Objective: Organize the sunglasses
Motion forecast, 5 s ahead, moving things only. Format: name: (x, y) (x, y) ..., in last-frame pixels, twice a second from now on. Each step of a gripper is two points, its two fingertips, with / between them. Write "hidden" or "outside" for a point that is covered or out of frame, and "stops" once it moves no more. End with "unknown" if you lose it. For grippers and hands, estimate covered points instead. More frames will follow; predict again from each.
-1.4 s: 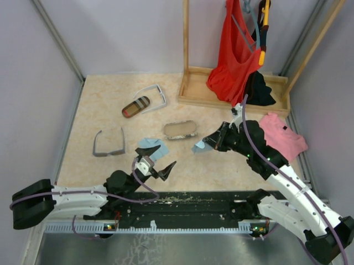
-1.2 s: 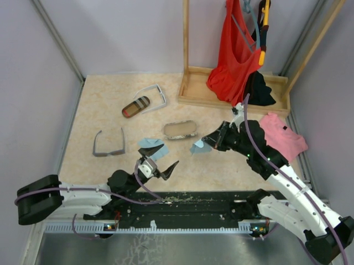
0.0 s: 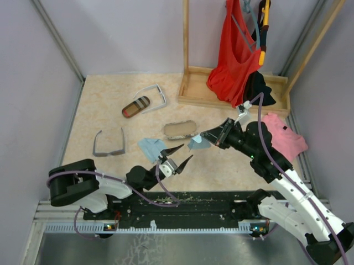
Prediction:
light blue cleaning cloth: (199, 142) (199, 142) (200, 142) (200, 142) (200, 142) (200, 142) (200, 142) (200, 142) (200, 142) (194, 145) (189, 158)
robot's left gripper: (185, 145)/(193, 155) (187, 145)/(193, 153) (188, 145)/(194, 152) (189, 145)/(194, 150) (189, 145)/(194, 150) (188, 144)/(193, 150) (189, 147)/(194, 152) (189, 146)/(194, 151) (192, 148)/(192, 149) (186, 145)/(186, 145) (177, 156)/(177, 156)
robot's right gripper: (201, 133)/(201, 133) (201, 133)/(201, 133) (201, 133)/(201, 133) (201, 133)/(201, 133) (201, 133)/(201, 133) (201, 133)/(201, 133) (201, 133)/(201, 133) (201, 133)/(201, 133) (201, 133)/(201, 133) (201, 134)/(201, 134) (196, 149)/(196, 149)

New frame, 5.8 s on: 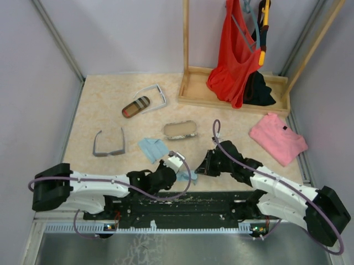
light blue cleaning cloth: (186, 177) (188, 172) (188, 169) stops
robot's left gripper: (172, 168)/(172, 168) (176, 157)/(176, 157) (178, 154)/(178, 154) (176, 156)/(176, 156) (174, 157)/(174, 157) (175, 157)/(175, 157) stops
robot's right gripper: (195, 171)/(196, 171) (198, 161)/(199, 162) (199, 151)/(203, 152) (198, 149)/(202, 148) (191, 157)/(197, 153) (189, 167)/(193, 163) (188, 167)/(191, 165) (189, 169)/(192, 167) (188, 170)/(192, 167) (189, 169)/(192, 167) (191, 168)/(191, 168)

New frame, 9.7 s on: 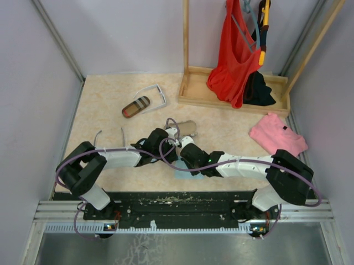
robot's right gripper: (191, 167)/(191, 167) (188, 170)/(193, 166) (191, 169)/(193, 168) (190, 169)/(193, 167) (191, 168)/(192, 167) (193, 167)/(193, 167) (192, 167)/(193, 167) (193, 164)/(194, 164) (197, 161)/(197, 161) (203, 152)/(203, 152) (202, 154)/(202, 153)

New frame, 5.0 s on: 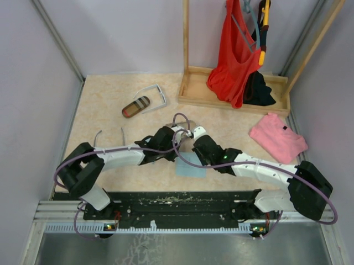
robot's left gripper: (178, 155)/(178, 155) (178, 161)/(178, 161) (178, 166)/(178, 166) (178, 168)/(178, 168) (177, 170)/(178, 170) (177, 170)/(180, 173) (176, 170)/(180, 174) (170, 162)/(176, 166) (171, 158)/(179, 162) (172, 159)/(180, 163) (151, 128)/(161, 127)
robot's right gripper: (202, 154)/(202, 154) (202, 162)/(202, 162) (203, 168)/(204, 168) (202, 170)/(203, 169) (203, 171)/(203, 171) (203, 173)/(207, 170) (201, 169)/(207, 165) (205, 164)/(211, 163) (206, 161)/(212, 162) (204, 162)/(211, 162) (208, 133)/(215, 134)

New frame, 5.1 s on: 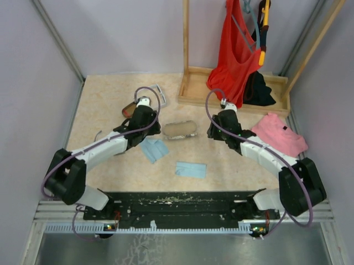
robot's left gripper: (150, 127)/(159, 126) (151, 130)/(159, 130) (155, 128)/(163, 128) (159, 129)/(166, 130) (156, 129)/(165, 129) (171, 150)/(181, 153) (173, 160)/(182, 163) (174, 161)/(182, 164) (175, 161)/(182, 165) (181, 163)/(184, 166) (178, 164)/(183, 167)
robot's right gripper: (208, 131)/(215, 132) (204, 127)/(210, 127) (199, 129)/(205, 129) (200, 130)/(206, 130) (208, 128)/(215, 128) (211, 150)/(220, 150) (212, 156)/(220, 156) (212, 158)/(221, 159) stops

